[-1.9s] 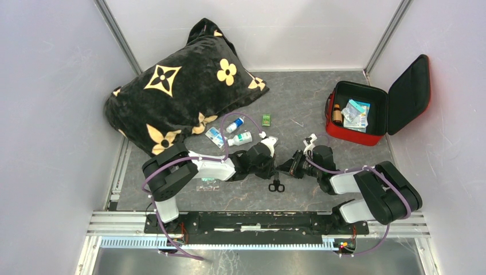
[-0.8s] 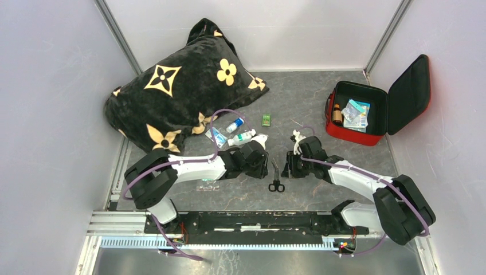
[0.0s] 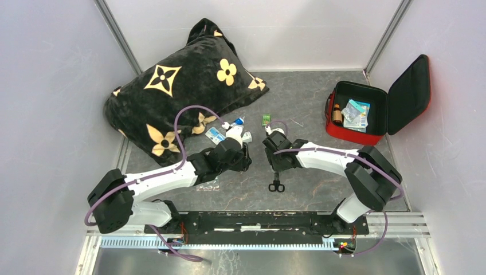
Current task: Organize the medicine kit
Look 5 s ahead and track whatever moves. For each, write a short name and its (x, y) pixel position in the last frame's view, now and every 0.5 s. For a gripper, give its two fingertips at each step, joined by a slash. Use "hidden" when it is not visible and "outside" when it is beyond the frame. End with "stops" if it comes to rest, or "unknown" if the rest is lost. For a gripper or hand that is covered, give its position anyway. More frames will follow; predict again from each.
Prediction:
black-handled scissors: (276, 179) (276, 179) (277, 178) (278, 177) (279, 174) (279, 162) (281, 150) (284, 145) hidden (354, 117) (360, 122)
robot's left gripper: (242, 159)/(251, 160) (244, 160)/(253, 162) (258, 165)/(270, 169) (267, 178)/(275, 181) (274, 182)/(274, 182) (274, 170)/(274, 170) (274, 162)/(274, 162) (268, 152)/(280, 156) (241, 138)/(261, 141) (226, 137)/(247, 138) (214, 134)/(235, 132)
robot's right gripper: (274, 169)/(282, 167) (276, 167)/(277, 166) (278, 165)/(280, 165) (278, 164)/(279, 164) (279, 162)/(280, 162) (278, 149)/(289, 150) (275, 148)/(279, 149) (281, 142)/(283, 143) (336, 93)/(339, 94) (359, 108)/(361, 110) (362, 90)/(373, 96)

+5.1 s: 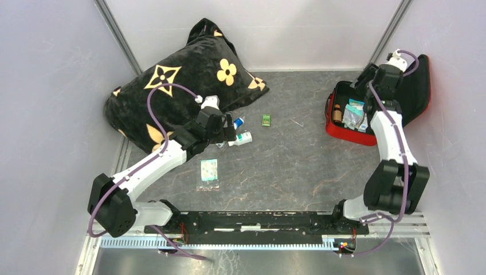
white bottle with green label: (241, 139) (240, 139) (240, 139) (239, 139) (238, 139) (245, 132) (252, 124) (284, 99) hidden hidden (343, 99)
robot's left gripper: (213, 134)/(234, 132) (212, 132)/(233, 130) (198, 127)/(220, 125) (183, 128)/(206, 124) (183, 129)/(206, 125) (182, 129)/(205, 125) (182, 129)/(205, 125) (190, 129)/(212, 126) stops
robot's right gripper: (356, 79)/(367, 86) (268, 100)/(281, 94) (248, 133)/(251, 117) (246, 142)/(242, 127) (243, 145)/(239, 134) (242, 143)/(239, 135) (250, 142)/(250, 132) (309, 98)/(318, 93) (354, 98)/(364, 100) (351, 95)/(359, 102) (349, 90)/(359, 99)

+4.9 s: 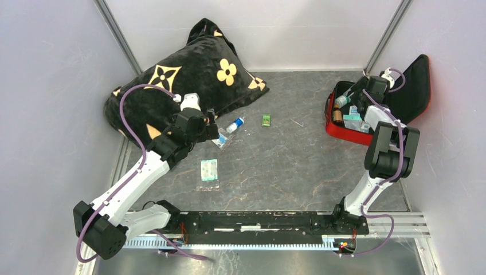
small bottle with blue label: (235, 125) (235, 125) (235, 125) (235, 125) (235, 126) (248, 115) hidden hidden (346, 109) hidden (346, 109)
robot's left gripper: (193, 130)/(215, 127) (195, 130)/(217, 128) (193, 129)/(215, 126) (191, 129)/(213, 125) (191, 129)/(213, 126) (191, 129)/(213, 126) (201, 133)/(222, 130) (201, 132)/(222, 128) (201, 130)/(220, 125) (200, 124)/(220, 118) (191, 115)/(211, 108)
robot's right gripper: (349, 91)/(360, 101) (299, 85)/(313, 88) (245, 107)/(258, 114) (234, 121)/(247, 128) (232, 123)/(240, 128) (239, 122)/(243, 124) (305, 91)/(309, 92) (347, 96)/(352, 97) (354, 99)/(369, 101) (316, 85)/(330, 86) (231, 119)/(239, 115)

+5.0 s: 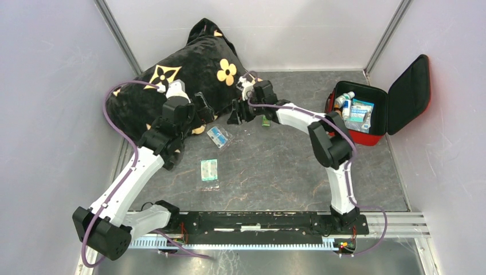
clear bag of blue sachets: (219, 137) (219, 137) (219, 137) (220, 135) (246, 120) (331, 88) hidden hidden hidden hidden (377, 121)
robot's left gripper: (191, 116)/(211, 110) (190, 120)/(211, 114) (191, 120)/(212, 114) (192, 122)/(213, 115) (194, 122)/(215, 116) (203, 125)/(223, 120) (206, 126)/(225, 121) (210, 124)/(229, 119) (211, 119)/(230, 115) stops
robot's right gripper: (229, 121)/(236, 118) (220, 127)/(228, 123) (219, 130)/(224, 128) (221, 130)/(221, 130) (241, 107)/(241, 107) (335, 81)/(335, 81) (375, 97)/(375, 97) (389, 100)/(389, 100) (366, 102)/(375, 100) (303, 82)/(322, 83) (276, 95)/(295, 91)

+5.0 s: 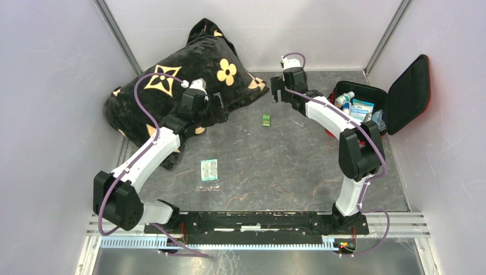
small green box: (266, 120) (266, 120) (266, 120) (266, 120) (268, 122) hidden hidden hidden (363, 121) hidden hidden
robot's right gripper: (277, 94)/(296, 91) (257, 108)/(272, 107) (261, 117)/(272, 115) (263, 118)/(272, 116) (265, 121)/(271, 120) (274, 111)/(280, 109) (330, 95)/(337, 95) (346, 105)/(359, 106) (337, 100)/(353, 103) (330, 100)/(342, 102) (326, 106)/(326, 106)

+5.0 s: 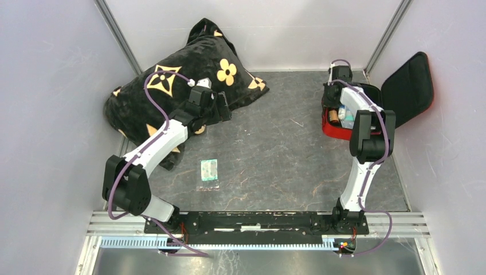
small bottle with blue label: (342, 110) hidden hidden (267, 138) stops
clear bag of blue sachets: hidden hidden (309, 130) (298, 137) (298, 135) stops
red medicine case: (377, 103) (336, 111) (307, 127) (295, 130) stops
brown bottle: (333, 115) (300, 132) (275, 147) (260, 150) (260, 150) (260, 150) hidden hidden hidden hidden hidden
robot's left gripper: (211, 118)/(230, 114) (205, 128)/(224, 124) (195, 146)/(214, 140) (192, 152)/(211, 145) (204, 136)/(224, 131) (200, 145)/(219, 140) (186, 149)/(203, 141) (196, 171)/(202, 168) (203, 168)/(204, 168) stops
robot's right gripper: (326, 106)/(327, 106) (288, 127)/(288, 127) (257, 146)/(259, 145) (259, 118)/(269, 116) (329, 128)/(343, 138) (324, 128)/(336, 138) (234, 154)/(245, 151) (224, 167)/(232, 166) (221, 168)/(228, 169) (218, 165)/(222, 166) (221, 163)/(221, 163)

